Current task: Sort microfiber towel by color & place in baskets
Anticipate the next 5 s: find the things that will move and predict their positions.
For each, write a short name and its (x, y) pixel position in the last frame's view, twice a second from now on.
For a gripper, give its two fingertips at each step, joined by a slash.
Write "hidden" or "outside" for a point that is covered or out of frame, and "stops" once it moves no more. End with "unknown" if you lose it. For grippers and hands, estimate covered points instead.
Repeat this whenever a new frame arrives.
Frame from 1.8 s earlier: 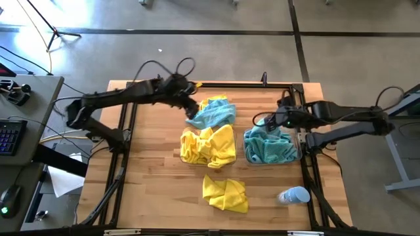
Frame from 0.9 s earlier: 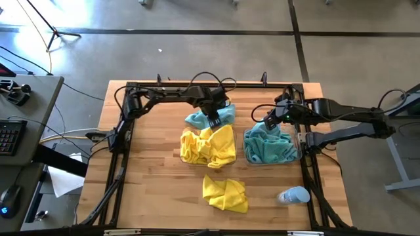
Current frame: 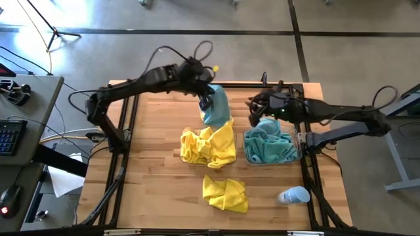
teal microfiber towel: (216, 106) (216, 107) (215, 108) (217, 109) (243, 117) (266, 129) (266, 136) (264, 136) (263, 137) (264, 138) (267, 138)
robot's left gripper: (214, 93)/(214, 93) (215, 99)/(215, 99) (209, 97)/(209, 97) (205, 95)/(206, 98) (183, 103)/(184, 108) (167, 117)/(168, 121) (167, 119)/(169, 123) (167, 120)/(169, 124) stops
robot's right gripper: (247, 103)/(250, 100) (217, 101)/(222, 91) (209, 106)/(213, 97) (211, 103)/(211, 102) (241, 102)/(242, 102) (275, 121)/(275, 121) (267, 148)/(267, 148) (266, 155)/(266, 155) (261, 154)/(262, 154) (260, 156)/(263, 156) (263, 154)/(268, 154)

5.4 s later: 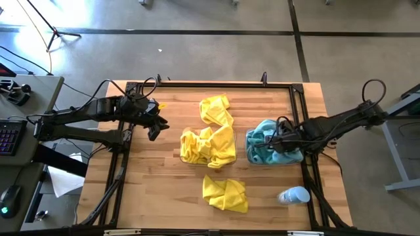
robot's right gripper: (273, 147)/(278, 147) (269, 148)/(275, 148) (267, 149)/(273, 148) (265, 150)/(270, 150) (265, 144)/(276, 142) (267, 142)/(278, 140) (267, 137)/(278, 136) (268, 145)/(268, 145) (262, 147)/(263, 147) (266, 140)/(272, 140) (257, 129)/(265, 128)

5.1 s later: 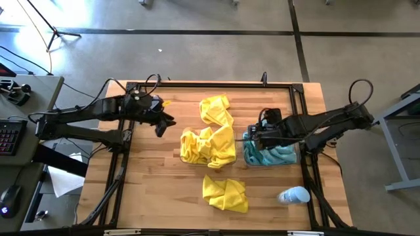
yellow microfiber towel: (216, 111) (216, 111) (216, 111) (216, 111) (209, 111) (205, 109) (203, 102) (206, 126) (210, 139) (213, 144) (217, 145)
robot's left gripper: (173, 120)/(175, 123) (193, 113)/(196, 116) (212, 104)/(215, 107) (210, 107)/(213, 110) (205, 111)/(205, 111) (204, 103)/(204, 103) (199, 96)/(199, 96) (196, 118)/(196, 118) (206, 140)/(206, 140) (208, 149)/(208, 149) (216, 158)/(218, 159)
robot's right gripper: (257, 127)/(265, 126) (261, 119)/(266, 116) (261, 113)/(264, 112) (262, 111)/(265, 109) (262, 111)/(265, 109) (262, 110)/(265, 109) (263, 110)/(266, 108) (265, 120)/(268, 119) (263, 123)/(266, 122) (263, 128)/(265, 127) (265, 132)/(267, 130)

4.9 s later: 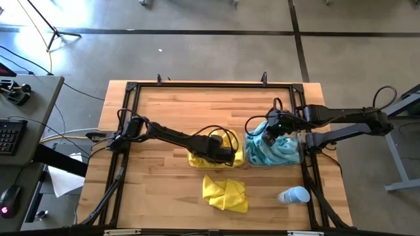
robot's left gripper: (215, 158)/(217, 159) (209, 157)/(214, 158) (212, 153)/(217, 154) (213, 150)/(217, 151) (213, 142)/(217, 145) (199, 134)/(200, 136) (175, 130)/(175, 131) (164, 134)/(164, 134) (161, 138)/(161, 139) stops
robot's right gripper: (264, 132)/(267, 130) (265, 132)/(267, 130) (265, 132)/(267, 130) (265, 132)/(267, 130) (265, 132)/(267, 130) (255, 130)/(256, 130) (243, 152)/(243, 152) (235, 188)/(235, 188) (226, 198)/(234, 195) (222, 202)/(232, 198) (228, 197)/(229, 196)

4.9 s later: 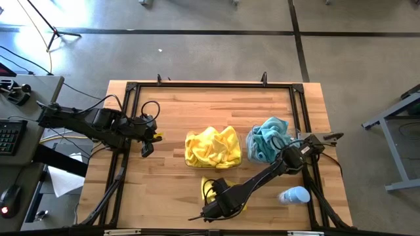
yellow microfiber towel: (223, 193) (222, 183) (213, 160) (203, 140) (204, 145) stops
robot's right gripper: (226, 200)/(226, 199) (230, 190)/(230, 190) (224, 167)/(224, 167) (212, 137)/(212, 137) (214, 150)/(214, 150) (210, 155)/(212, 154) (208, 158)/(214, 154) (209, 151)/(216, 147) (217, 140)/(220, 137) (221, 135)/(222, 135) (220, 135)/(220, 135)

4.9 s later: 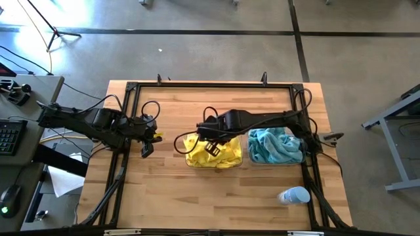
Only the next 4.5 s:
robot's right gripper: (220, 136)/(220, 136) (219, 131)/(219, 131) (227, 128)/(227, 128) (248, 126)/(248, 126) (257, 130)/(257, 130) (262, 135)/(262, 135) stops

